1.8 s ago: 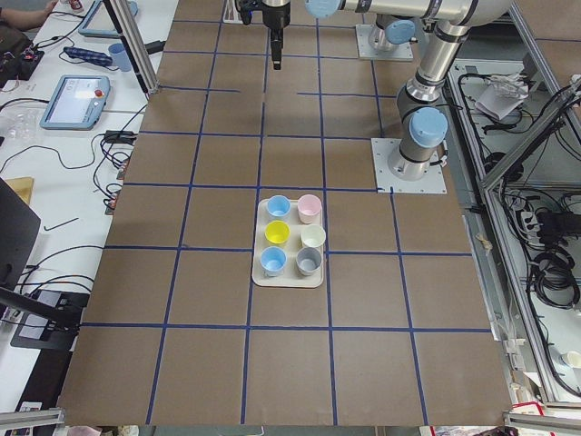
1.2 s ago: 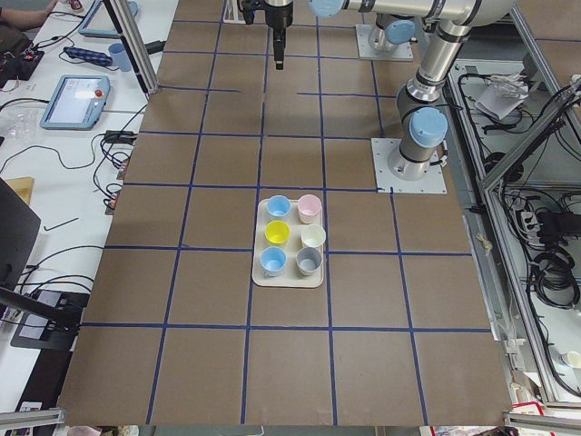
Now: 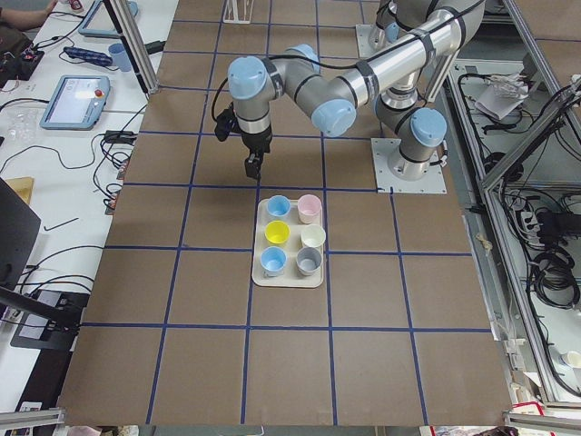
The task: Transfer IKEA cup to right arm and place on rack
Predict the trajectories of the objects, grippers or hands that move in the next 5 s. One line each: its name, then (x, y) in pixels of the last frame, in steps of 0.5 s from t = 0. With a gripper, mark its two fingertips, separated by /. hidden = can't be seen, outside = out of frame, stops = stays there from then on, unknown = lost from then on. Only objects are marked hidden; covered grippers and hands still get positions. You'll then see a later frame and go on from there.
yellow cup: (277, 234) (277, 234) (277, 234) (277, 234) (278, 234) (278, 234) (277, 229) (274, 205) (271, 181) (269, 139) (268, 71)
robot's left gripper: (258, 179)/(266, 154) (251, 233)/(264, 208) (251, 249)/(267, 228) (259, 255)/(274, 233) (262, 251)/(276, 230) (264, 248)/(274, 233) (269, 241)/(271, 238) (267, 240)/(267, 239) (260, 214)/(260, 213) (267, 145)/(268, 144) (263, 71)/(263, 70)

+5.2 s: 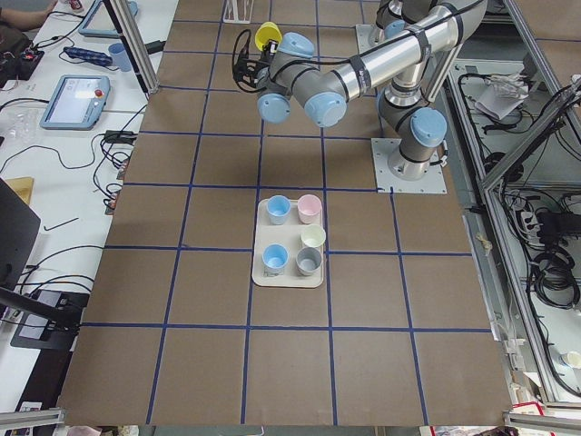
yellow cup: (268, 37) (268, 15) (269, 1) hidden hidden hidden hidden hidden hidden hidden hidden
robot's left gripper: (264, 48)/(265, 47) (267, 18)/(267, 17) outside outside outside outside outside stops

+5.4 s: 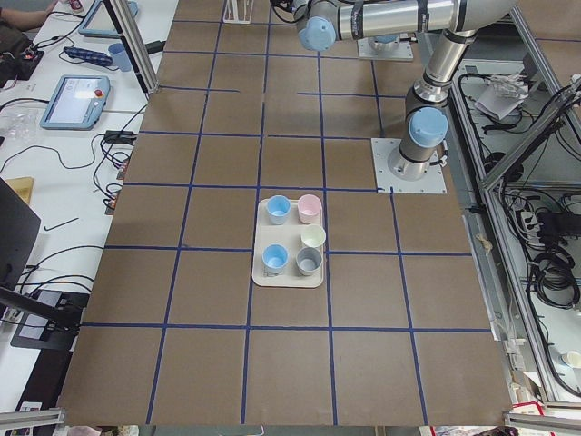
robot's left gripper: outside outside outside outside (281, 9)/outside (284, 35)/(288, 5) (281, 78)/(287, 53) (274, 86)/(281, 68) (276, 82)/(278, 64) (269, 82)/(271, 63) (266, 83)/(268, 63)

